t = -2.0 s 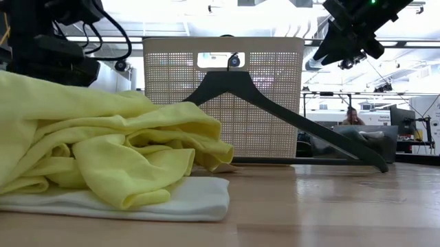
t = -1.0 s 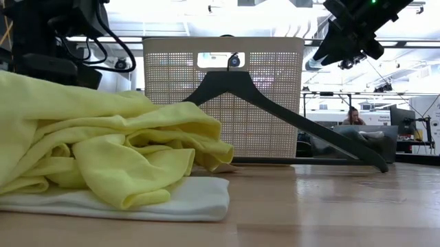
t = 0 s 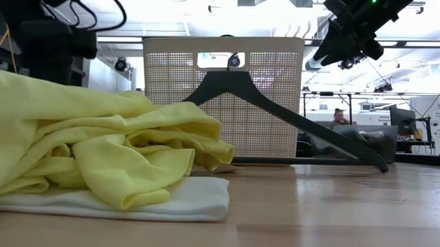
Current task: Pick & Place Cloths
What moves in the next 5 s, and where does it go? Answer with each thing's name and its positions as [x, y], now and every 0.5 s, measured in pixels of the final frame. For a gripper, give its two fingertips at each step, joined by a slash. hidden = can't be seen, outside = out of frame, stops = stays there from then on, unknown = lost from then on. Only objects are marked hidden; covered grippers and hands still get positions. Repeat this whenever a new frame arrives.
gray and brown sock: hidden [112, 73] [147, 36] [188, 20] [229, 3] [237, 0] [237, 3] [233, 10] [229, 14] [229, 17] [258, 23]
robot's left gripper: [72, 91]/[72, 91] [106, 45]/[106, 45] outside outside outside outside outside outside outside outside outside
robot's right gripper: [315, 60]/[322, 65] [315, 60]/[321, 65] [315, 60]/[321, 65] [295, 30]/[299, 37] outside outside outside outside/[211, 0] [200, 2]/[208, 14] [202, 10]/[203, 10] [236, 24]/[236, 24]

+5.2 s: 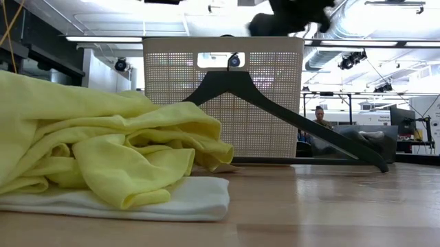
gray and brown sock: [276, 26] [324, 69] [343, 103] [348, 119] [351, 132] [351, 130] stops
robot's left gripper: outside outside outside outside outside outside outside outside [168, 3]/outside [133, 24]/[127, 8] [57, 42]/[37, 11]
robot's right gripper: [270, 35]/[270, 35] [331, 75]/[331, 75] [350, 104]/[350, 104] [359, 121]/[359, 121] [359, 139]/[359, 139] [358, 143]/[358, 143] [355, 132]/[357, 128] [346, 106]/[355, 104] [346, 79]/[352, 82] [349, 62]/[349, 63] [351, 54]/[351, 54]

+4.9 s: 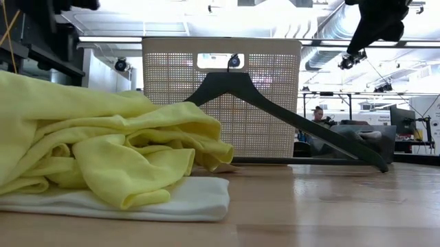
black cloth: hidden hidden hidden hidden hidden hidden hidden [43, 69] [58, 45] [39, 60] hidden
folded white cloth: [115, 199] [115, 199] [115, 199] [115, 199] [115, 199] [116, 199] [120, 199] [131, 198] [127, 198] stops
robot's left gripper: [70, 43]/[55, 15] [5, 43]/outside outside outside outside outside outside [26, 40]/[25, 40] outside outside outside
robot's right gripper: [350, 54]/[350, 55] [350, 53]/[350, 53] [352, 47]/[352, 47] [354, 43]/[354, 43] [351, 40]/[351, 40] [350, 39]/[350, 39] stops

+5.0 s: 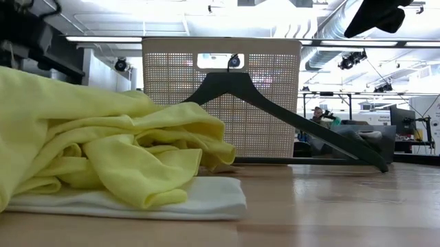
black cloth: hidden hidden hidden hidden hidden hidden [43, 45] [108, 31] [134, 19] [123, 50] [121, 75]
robot's left gripper: outside outside outside outside outside outside outside outside outside outside [120, 31]/[120, 31]

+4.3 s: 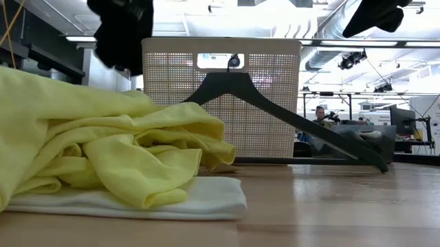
black cloth: [124, 40] [122, 65] [120, 90] hidden hidden hidden hidden hidden hidden hidden hidden
robot's left gripper: outside [117, 17]/[117, 17] [120, 53]/[120, 53] [122, 96]/[123, 96] [122, 125]/[122, 125] [122, 133]/[124, 133] [118, 117]/[130, 116] [119, 97]/[131, 95] [107, 84]/[119, 81] [93, 72]/[105, 68] [67, 87]/[79, 82]

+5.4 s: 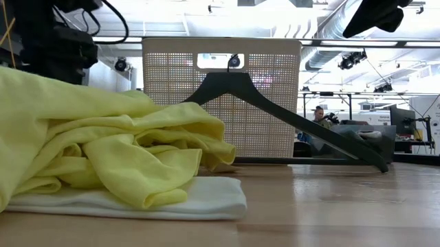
black garment with tag: hidden hidden hidden hidden hidden hidden [69, 84] [88, 74] [107, 65] [123, 83] [125, 97]
black clothes hanger: [228, 113] [228, 113] [235, 114] stops
robot's left gripper: [59, 96]/[72, 88] [31, 109]/[48, 104] [27, 131]/[41, 133] [22, 148]/[35, 151] [22, 150]/[25, 150] [30, 120]/[30, 121] [75, 60]/[76, 60] [121, 16]/[121, 16] [128, 29]/[129, 29] [137, 42]/[138, 42] [138, 82]/[139, 82]
robot's right gripper: [346, 38]/[346, 38] [346, 38]/[346, 38] [346, 38]/[346, 38] [346, 38]/[346, 38] [346, 37]/[346, 37] [346, 37]/[346, 37] [346, 37]/[346, 37] [345, 38]/[345, 38] [347, 48]/[347, 48] [342, 49]/[342, 49] [329, 28]/[329, 28]

